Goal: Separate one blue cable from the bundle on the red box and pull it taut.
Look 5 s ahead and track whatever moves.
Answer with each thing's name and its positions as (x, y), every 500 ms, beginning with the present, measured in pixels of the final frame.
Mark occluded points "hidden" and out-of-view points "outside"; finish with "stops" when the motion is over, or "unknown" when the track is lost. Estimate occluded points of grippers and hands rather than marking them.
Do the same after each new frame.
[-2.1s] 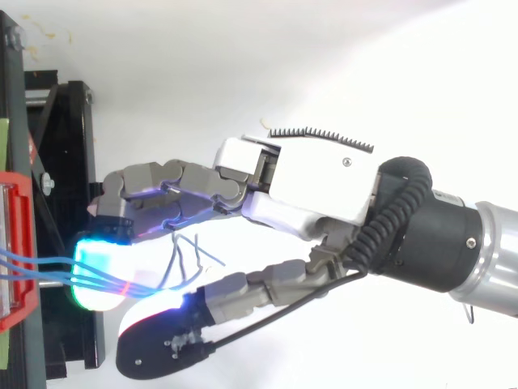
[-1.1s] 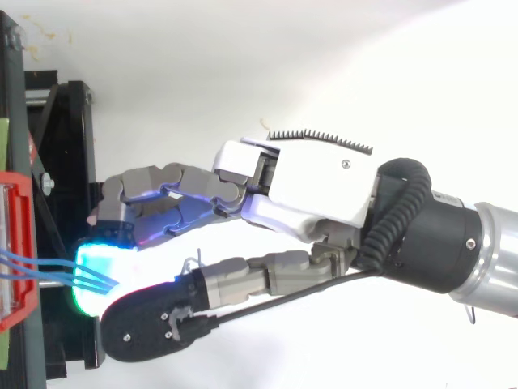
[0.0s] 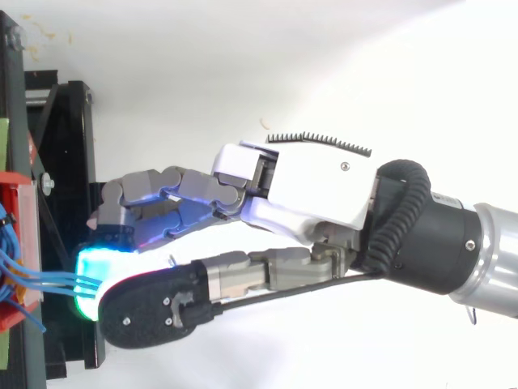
blue cable: (109, 284) (109, 289) (109, 292) (112, 295) (116, 299) (113, 297) (112, 294) (109, 271) (113, 271) (113, 275) (113, 248)
blue cable: (97, 288) (98, 293) (100, 296) (101, 298) (99, 302) (93, 301) (93, 298) (93, 276) (95, 275) (100, 277) (97, 251)
blue cable: (93, 296) (95, 300) (96, 304) (97, 309) (95, 314) (91, 314) (91, 310) (89, 287) (90, 287) (93, 293) (92, 271)
robot's hand: (129, 297) (131, 300) (131, 301) (130, 297) (131, 300) (131, 301) (131, 301) (128, 295) (129, 296) (130, 297) (135, 261)

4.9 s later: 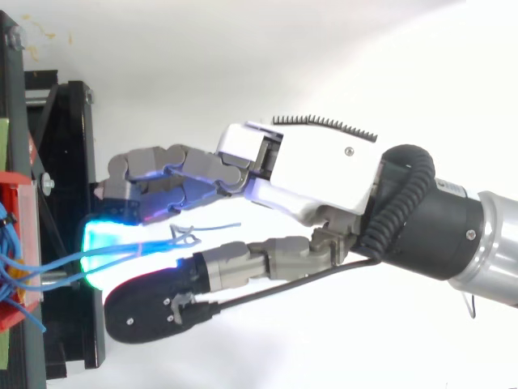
blue cable: (113, 250) (113, 239) (112, 246) (112, 241) (112, 239) (111, 241) (110, 246) (113, 242) (110, 245) (112, 237) (111, 238)
blue cable: (97, 253) (97, 244) (105, 247) (109, 245) (109, 243) (106, 244) (106, 249) (108, 246) (107, 249) (113, 246) (106, 252)
blue cable: (93, 271) (89, 267) (89, 278) (85, 293) (69, 292) (71, 301) stops
robot's hand: (133, 272) (137, 255) (139, 261) (140, 264) (140, 260) (136, 255) (139, 259) (138, 260) (139, 261) (142, 263) (136, 259)

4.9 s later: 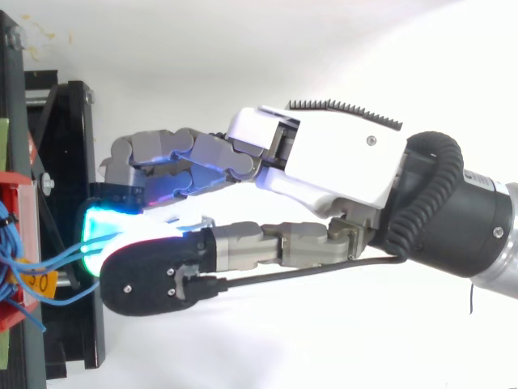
blue cable: (107, 249) (105, 264) (100, 267) (96, 271) (91, 274) stops
blue cable: (70, 301) (70, 299) (67, 304) (64, 309) (61, 314) stops

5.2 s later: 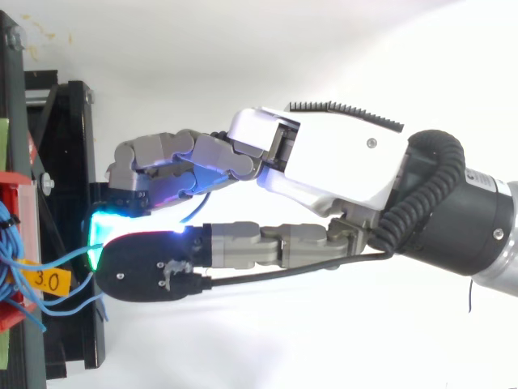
blue cable: (109, 244) (112, 250) (117, 237) (117, 237) (117, 237) (117, 236) (118, 243) (128, 248) (121, 245) stops
blue cable: (91, 274) (91, 274) (91, 274) (90, 270) (89, 266) stops

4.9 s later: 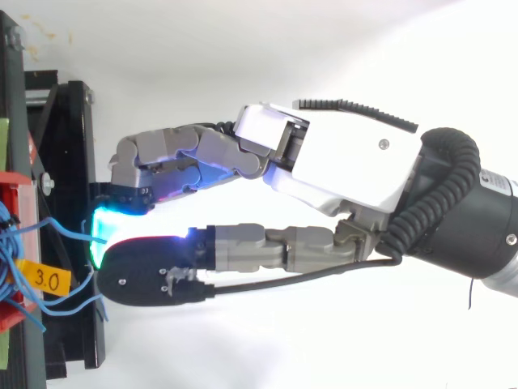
blue cable: (117, 243) (117, 252) (117, 259) (117, 259) (117, 259) (123, 259) (128, 259) (129, 263) stops
robot's hand: (144, 254) (145, 256) (145, 264) (145, 267) (148, 267) (159, 267) (192, 274) (195, 283) stops

